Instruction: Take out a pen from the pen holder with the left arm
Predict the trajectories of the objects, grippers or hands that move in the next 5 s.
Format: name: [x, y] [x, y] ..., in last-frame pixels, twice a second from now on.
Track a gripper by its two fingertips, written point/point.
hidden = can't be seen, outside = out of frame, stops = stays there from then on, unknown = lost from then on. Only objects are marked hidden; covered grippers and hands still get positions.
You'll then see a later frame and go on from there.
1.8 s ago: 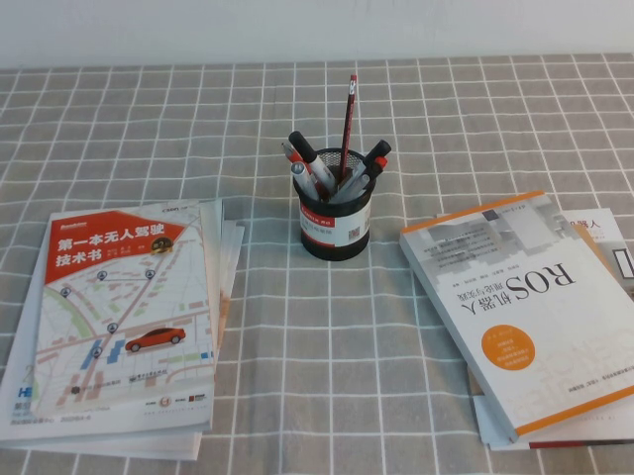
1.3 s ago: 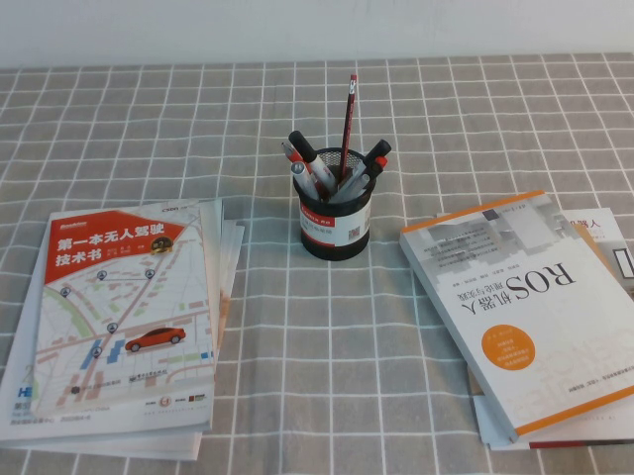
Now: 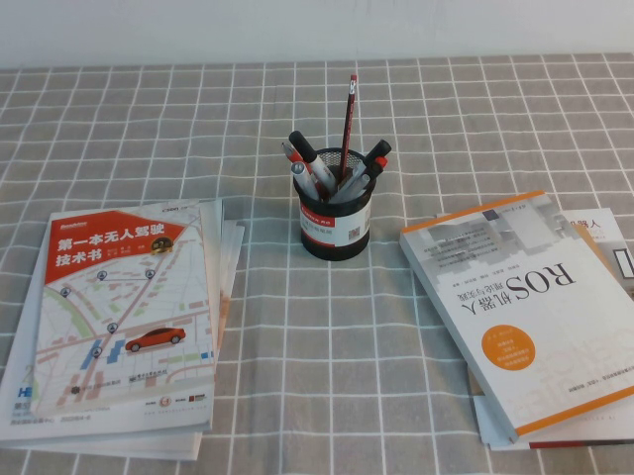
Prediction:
white marker pen: [316, 202] [316, 202] [316, 202] [316, 202] [316, 202] [318, 202] [318, 202] [320, 203] [322, 204] [291, 204] [239, 202]
black robot gripper: outside outside outside [111, 185]/[118, 231] [261, 169]/[291, 206] [295, 165]/[323, 205] [292, 138]/[319, 148] [298, 152]/[317, 167] [304, 166]/[315, 186] [279, 169]/[288, 192] [233, 164]/[244, 188]

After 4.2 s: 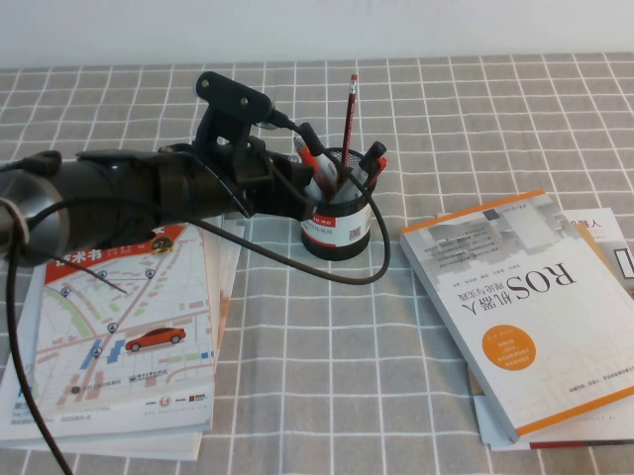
white marker pen: [323, 205] [270, 203] [218, 201] [182, 210] [213, 258] [244, 307] [263, 342] [252, 325] [258, 322] stops
black robot gripper: [306, 172]/[314, 194] [260, 167]/[270, 190] [215, 162]/[226, 187] [186, 167]/[197, 191] [223, 212]/[224, 227] [261, 257]/[251, 262] [287, 290]/[268, 287] [276, 282]/[255, 278] [279, 267]/[248, 263] [277, 242]/[235, 237] outside

